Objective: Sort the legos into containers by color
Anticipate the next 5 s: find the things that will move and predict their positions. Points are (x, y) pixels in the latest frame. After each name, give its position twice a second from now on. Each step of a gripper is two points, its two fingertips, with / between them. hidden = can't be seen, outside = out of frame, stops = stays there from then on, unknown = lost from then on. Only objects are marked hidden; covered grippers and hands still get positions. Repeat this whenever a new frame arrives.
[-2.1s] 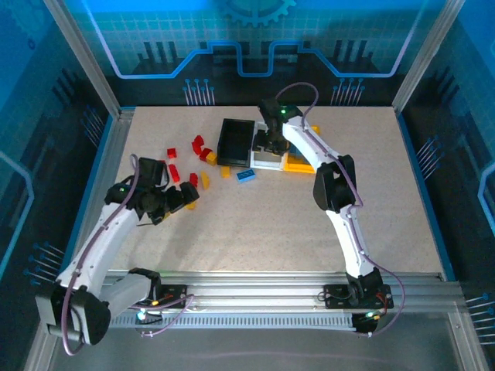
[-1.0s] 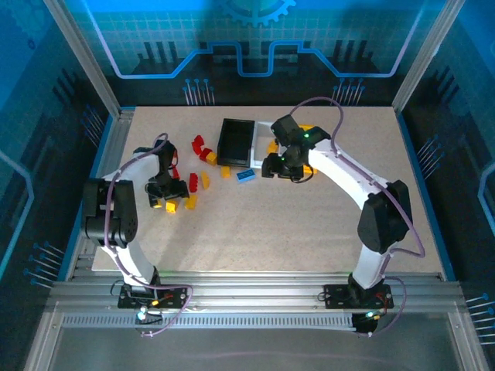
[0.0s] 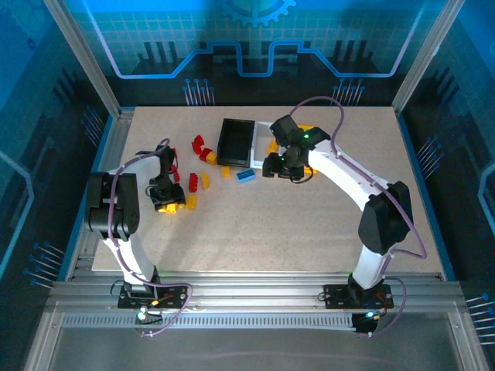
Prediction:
yellow lego brick: (172, 206) (183, 191) (209, 164) (260, 141) (274, 150) (273, 152) (271, 155) (271, 155) hidden hidden (271, 155)
yellow lego brick: (191, 201) (191, 201) (191, 201) (191, 201) (191, 201) (191, 201) (191, 201) (191, 201) (190, 202) (216, 172) (246, 149)
robot's left gripper: (166, 210)/(180, 207) (172, 207)/(180, 205) (213, 159)/(219, 154) (261, 137)/(269, 131) (264, 137)/(275, 128) (204, 179)/(224, 175) (180, 211)/(198, 208) (182, 208)/(196, 206) (186, 207)/(194, 206) (201, 190)/(209, 187) (261, 142)/(268, 139)
robot's right gripper: (268, 175)/(284, 177) (269, 176)/(286, 178) (298, 185)/(314, 189) (305, 190)/(321, 195) (306, 190)/(323, 195) (285, 198)/(302, 201) (268, 201)/(285, 203) (271, 202)/(288, 203) (266, 200)/(282, 202) (274, 196)/(291, 198) (303, 196)/(319, 201)

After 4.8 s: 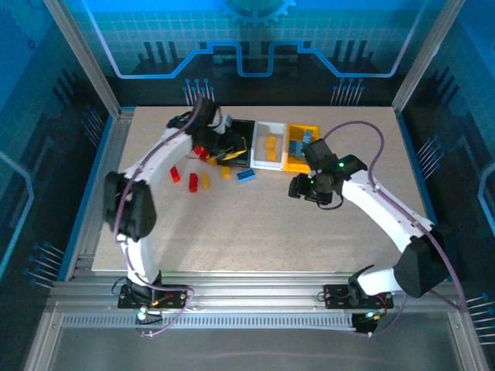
yellow lego brick: (232, 154) (268, 141) (268, 149) stops
yellow lego brick: (205, 180) (205, 180) (205, 180) (205, 180) (205, 180) (205, 180) (205, 180) (205, 180) (217, 188) (249, 164) (270, 136)
robot's left gripper: (237, 154)/(244, 151) (268, 141)/(276, 136) (267, 143)/(277, 137) (224, 147)/(236, 141) (169, 218)/(185, 207) (159, 236)/(178, 224) (157, 239)/(178, 228) (155, 243)/(176, 232) (154, 242)/(177, 231) (167, 232)/(188, 218) (178, 220)/(199, 201)
robot's right gripper: (294, 194)/(311, 198) (309, 199)/(325, 205) (310, 200)/(326, 205) (272, 189)/(288, 191) (205, 179)/(220, 176) (198, 182)/(213, 180) (201, 185)/(214, 182) (202, 182)/(210, 180) (211, 187)/(217, 185) (233, 177)/(239, 175) (269, 132)/(275, 133)

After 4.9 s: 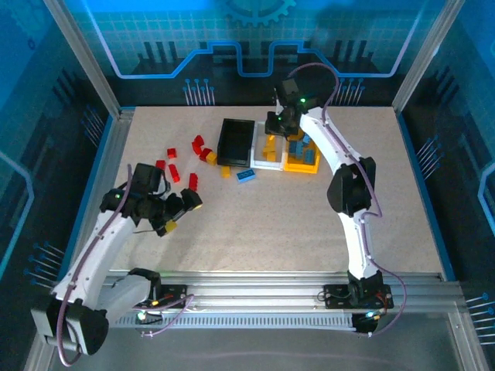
yellow lego brick: (271, 134) (264, 141) stops
long red lego brick: (193, 182) (193, 182) (193, 182) (193, 182) (193, 182) (194, 182) (205, 160) (218, 155) (231, 149) (242, 145) (242, 145)
robot's left gripper: (177, 224)/(199, 206) (174, 193)/(197, 174) (172, 185)/(195, 176) (183, 185)/(203, 182) (189, 184)/(204, 183) (192, 182)/(198, 181) (208, 148)/(213, 146) (233, 141)/(238, 138) (227, 141)/(239, 135) (168, 157)/(185, 149) (168, 176)/(184, 168)
robot's right gripper: (268, 132)/(274, 133) (266, 139)/(277, 140) (274, 169)/(287, 171) (284, 182)/(296, 185) (284, 183)/(296, 187) (275, 178)/(287, 182) (281, 189)/(293, 193) (289, 198)/(302, 202) (291, 204)/(304, 208) (261, 197)/(274, 198) (258, 198)/(270, 198)

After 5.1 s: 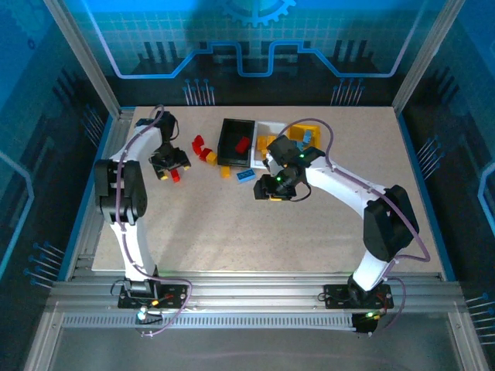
long red lego brick: (174, 172) (174, 173) (182, 162) (209, 134) (232, 138) stops
robot's left gripper: (168, 177)/(184, 170) (172, 181)/(180, 178) (175, 177)/(181, 175) (211, 138)/(216, 136) (232, 140)/(237, 138) (225, 137)/(244, 127) (157, 142)/(181, 130) (149, 163)/(169, 155) (153, 170)/(169, 164) (157, 171)/(166, 168) (158, 172)/(165, 169)
robot's right gripper: (258, 198)/(270, 199) (259, 199)/(272, 200) (259, 199)/(272, 200) (279, 198)/(292, 200) (294, 207)/(308, 210) (294, 208)/(308, 211) (280, 203)/(293, 205) (272, 204)/(285, 205) stops

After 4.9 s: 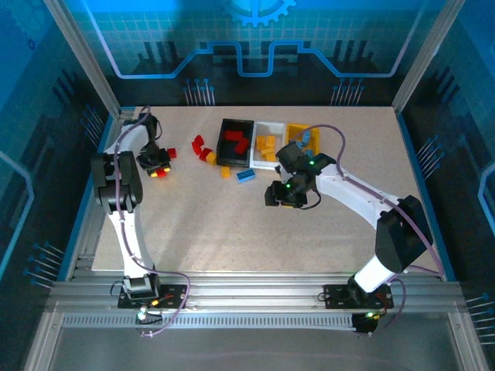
red lego brick: (160, 171) (197, 153) (228, 141) (231, 149) (233, 153) stops
small red lego brick: (172, 153) hidden hidden hidden hidden (172, 153) (172, 153) (172, 153) (172, 155) (177, 152) (203, 141)
robot's left gripper: (157, 174)/(165, 171) (192, 144)/(199, 141) (225, 143)/(232, 140) (224, 144)/(235, 138) (192, 139)/(208, 132) (163, 151)/(181, 143) (164, 152)/(179, 146) (166, 155)/(180, 149) (168, 156)/(177, 152) (171, 162)/(178, 158) (206, 144)/(214, 139)
robot's right gripper: (269, 204)/(283, 205) (277, 205)/(290, 207) (296, 209)/(310, 212) (299, 213)/(313, 216) (294, 212)/(308, 216) (283, 210)/(297, 212) (273, 215)/(287, 217) (268, 215)/(282, 216) (266, 218)/(280, 219) (263, 214)/(277, 215) (276, 213)/(290, 214)

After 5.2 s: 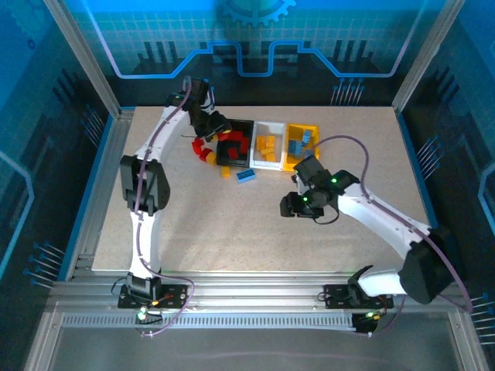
small red lego brick: (222, 135) (233, 143) stops
blue lego brick: (246, 176) (246, 176) (246, 176) (246, 176) (246, 176) (246, 176) (253, 175) (276, 159) (299, 143) (306, 142) (302, 150)
robot's left gripper: (219, 137)/(227, 132) (226, 140)/(236, 134) (214, 145)/(229, 137) (190, 184)/(214, 174) (173, 190)/(198, 177) (171, 191)/(195, 179) (170, 193)/(194, 181) (172, 199)/(196, 186) (179, 203)/(202, 189) (182, 205)/(204, 190) (182, 190)/(203, 173)
robot's right gripper: (284, 213)/(298, 213) (300, 219)/(314, 221) (285, 213)/(298, 215) (252, 180)/(265, 188) (241, 173)/(254, 182) (240, 171)/(252, 180) (248, 180)/(257, 186) (278, 194)/(282, 196) (309, 147)/(314, 149) (297, 143)/(302, 144) (293, 147)/(305, 149)

